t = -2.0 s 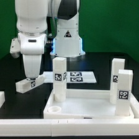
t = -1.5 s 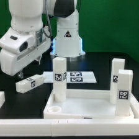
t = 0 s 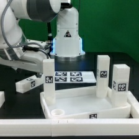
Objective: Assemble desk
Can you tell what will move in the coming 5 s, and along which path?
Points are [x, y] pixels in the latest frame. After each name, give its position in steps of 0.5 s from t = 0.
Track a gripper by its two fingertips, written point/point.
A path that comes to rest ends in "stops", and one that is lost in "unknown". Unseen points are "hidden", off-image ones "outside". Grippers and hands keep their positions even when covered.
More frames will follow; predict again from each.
white desk leg: [30, 84] [30, 84] [30, 84] [30, 84] [30, 84] [30, 84] [30, 84] [27, 80] [21, 70] [11, 63] [13, 63]
gripper: [21, 73]/[37, 77] [21, 73]/[37, 77] [21, 73]/[37, 76] [18, 71]/[32, 75] [16, 73]/[31, 76] [17, 77]/[32, 81] [20, 80]/[31, 84] [21, 78]/[27, 79] [17, 70]/[25, 70] [5, 58]/[14, 57] [4, 58]/[14, 58]

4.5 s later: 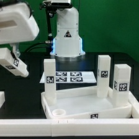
white desk leg: [11, 63] [13, 63] [34, 56] [44, 62] [54, 71] [62, 81] [61, 85] [59, 88] [58, 89] [60, 89] [60, 89]
gripper: [5, 58]/[14, 57] [4, 58]/[14, 58] [30, 47]/[41, 47] [52, 55]/[64, 55] [49, 61]/[61, 61] [58, 71]/[71, 72] [54, 75]/[67, 76] [53, 77]/[66, 78] [53, 80]/[65, 81] [46, 78]/[74, 79] [47, 79]/[75, 79]

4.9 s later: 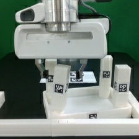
white desk leg: [61, 89] [60, 89] [59, 89] [59, 89] [60, 90] [62, 90] [60, 90] [59, 90] stops
white desk top with three legs: [87, 97] [88, 98] [90, 98] [91, 98] stops
gripper: [48, 78]/[75, 79] [50, 79]/[71, 80] [54, 79]/[63, 81] [57, 79]/[59, 83] [54, 78]/[64, 84] [49, 78]/[73, 81] [51, 79]/[71, 78] [55, 79]/[64, 81] [57, 79]/[57, 83] [52, 81]/[67, 86] [47, 81]/[71, 82]

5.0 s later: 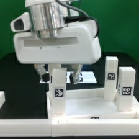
white desk leg: [59, 91] [57, 91] [57, 92] [56, 92] [59, 92] stops
gripper: [47, 81]/[71, 82] [48, 80]/[64, 79] [53, 79]/[61, 81] [56, 79]/[55, 83] [55, 78]/[66, 83] [49, 80]/[72, 82] [53, 81]/[68, 82] [58, 80]/[61, 84] [60, 81]/[59, 85] [54, 80]/[72, 83] [46, 80]/[72, 80]

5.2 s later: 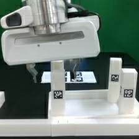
gripper: [41, 81]/[70, 79] [49, 80]/[60, 80] [53, 79]/[56, 82] [58, 79]/[57, 83] [52, 78]/[66, 84] [43, 81]/[71, 81] [50, 82]/[63, 82] [55, 81]/[59, 84] [57, 81]/[57, 85] [59, 80]/[54, 85] [68, 68]/[57, 76]

